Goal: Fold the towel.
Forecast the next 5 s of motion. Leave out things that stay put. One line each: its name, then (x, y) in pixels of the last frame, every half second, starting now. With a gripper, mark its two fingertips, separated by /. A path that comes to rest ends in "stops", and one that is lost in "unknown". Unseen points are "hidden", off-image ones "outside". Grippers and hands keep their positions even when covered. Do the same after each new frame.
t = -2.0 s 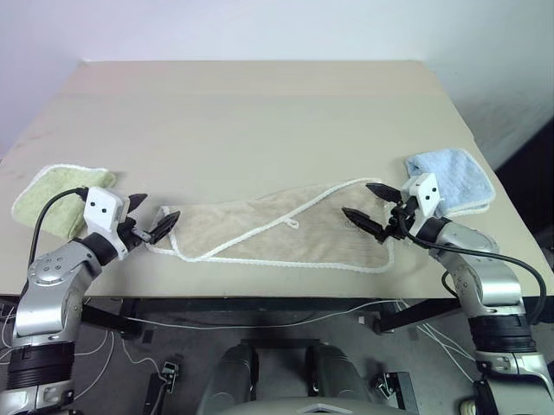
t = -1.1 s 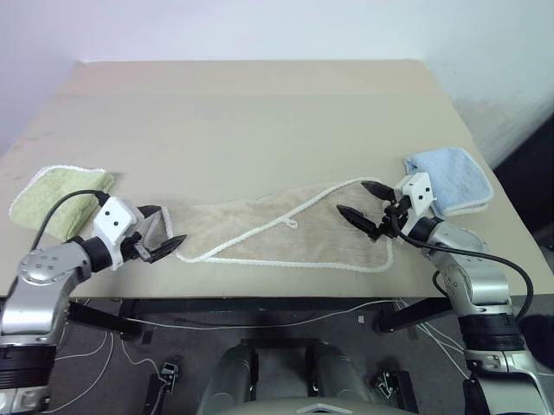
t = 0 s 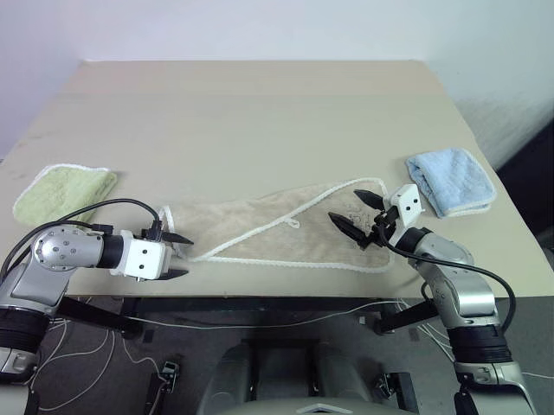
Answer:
beige towel with white trim: (283, 229) (283, 229) (282, 228) (281, 228) (281, 227) (281, 227) (281, 227) (260, 153) (255, 119) (260, 203) (260, 216)
left gripper: (194, 243)/(189, 271) (190, 251)/(188, 261) (178, 242)/(179, 246) (167, 227)/(170, 232) (163, 232)/(166, 237) (161, 236)/(164, 241) (161, 231)/(164, 236) (125, 103)/(129, 108) (101, 115)/(106, 120) (115, 229)/(120, 234) (121, 230)/(125, 236)
right gripper: (353, 191)/(328, 213) (352, 189)/(326, 212) (366, 178)/(343, 205) (383, 164)/(363, 197) (375, 156)/(361, 191) (367, 175)/(364, 188) (369, 177)/(370, 182) (389, 95)/(390, 101) (408, 102)/(407, 108) (393, 220)/(391, 228) (394, 223)/(391, 230)

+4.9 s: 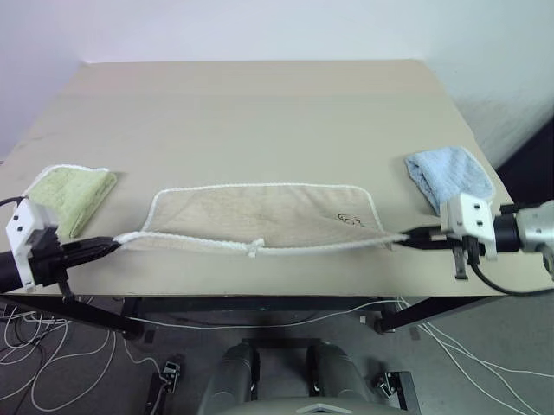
beige towel with white trim: (261, 218) (259, 211) (261, 208) (261, 207) (261, 207) (261, 207) (261, 207) (263, 207) (280, 207) (289, 205) (281, 206)
left gripper: (117, 238)/(121, 244) (133, 204)/(138, 210) (140, 197)/(150, 207) (131, 184)/(155, 204) (127, 173)/(157, 197) (188, 186)/(210, 219) (225, 204)/(243, 240) (235, 210)/(252, 247) (237, 211)/(255, 247) (239, 211)/(257, 247) (243, 210)/(262, 245)
right gripper: (397, 234)/(395, 242) (381, 186)/(379, 194) (375, 180)/(372, 192) (380, 163)/(369, 188) (394, 162)/(375, 188) (354, 217)/(358, 226) (351, 208)/(359, 229) (366, 211)/(369, 222) (389, 208)/(391, 216) (384, 190)/(385, 196) (334, 199)/(334, 204)

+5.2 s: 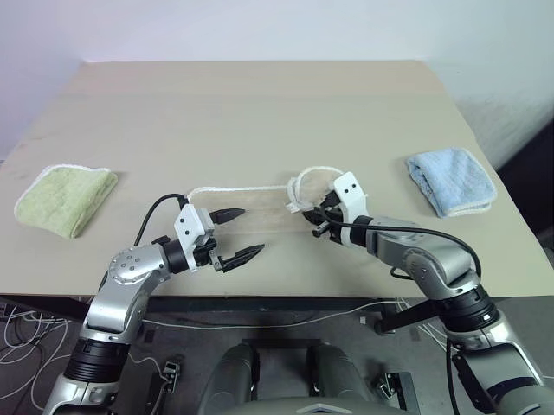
beige towel with white trim: (274, 207) (273, 207) (272, 207) (272, 207) (272, 207) (272, 207) (271, 207) (260, 207) (234, 203) (261, 193) (268, 202)
left gripper: (245, 210)/(265, 245) (243, 211)/(264, 244) (241, 213)/(263, 243) (235, 216)/(255, 241) (226, 219)/(238, 236) (217, 222)/(220, 232) (204, 209)/(203, 227) (181, 216)/(182, 222) (163, 192)/(166, 198) (260, 178)/(262, 181) (291, 209)/(297, 216)
right gripper: (304, 211)/(303, 215) (311, 196)/(307, 202) (324, 176)/(315, 183) (319, 174)/(315, 179) (315, 173)/(311, 178) (310, 173)/(308, 177) (311, 176)/(309, 180) (315, 180)/(314, 183) (322, 179)/(320, 182) (331, 173)/(329, 177) (336, 172)/(334, 176)

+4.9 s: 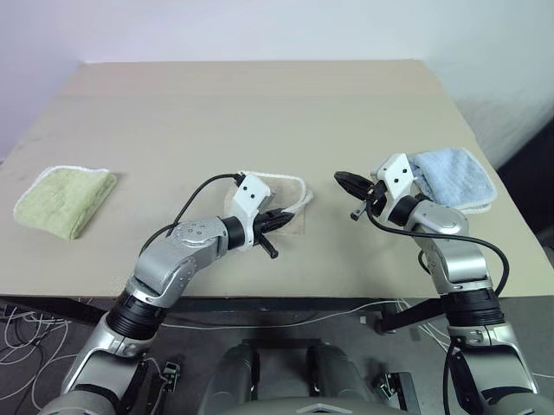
beige towel with white trim: (267, 202) (268, 203) (268, 204) (265, 205) (263, 204) (262, 204) (253, 206) (253, 207) (319, 164) (406, 163) (461, 162)
left gripper: (292, 211)/(294, 215) (287, 201)/(307, 219) (244, 169)/(261, 176) (247, 190)/(250, 193) (215, 168)/(219, 171) (202, 198)/(204, 201) (206, 195)/(209, 197) (207, 198)/(210, 201) (215, 201)/(218, 203) (236, 201)/(239, 204) (249, 201)/(251, 205)
right gripper: (336, 172)/(334, 176) (335, 172)/(333, 176) (307, 178)/(305, 182) (291, 196)/(288, 200) (310, 185)/(306, 191) (301, 205)/(306, 213) (270, 204)/(275, 211) (266, 210)/(270, 214) (333, 162)/(335, 167) (413, 171)/(414, 178) (470, 169)/(468, 186)

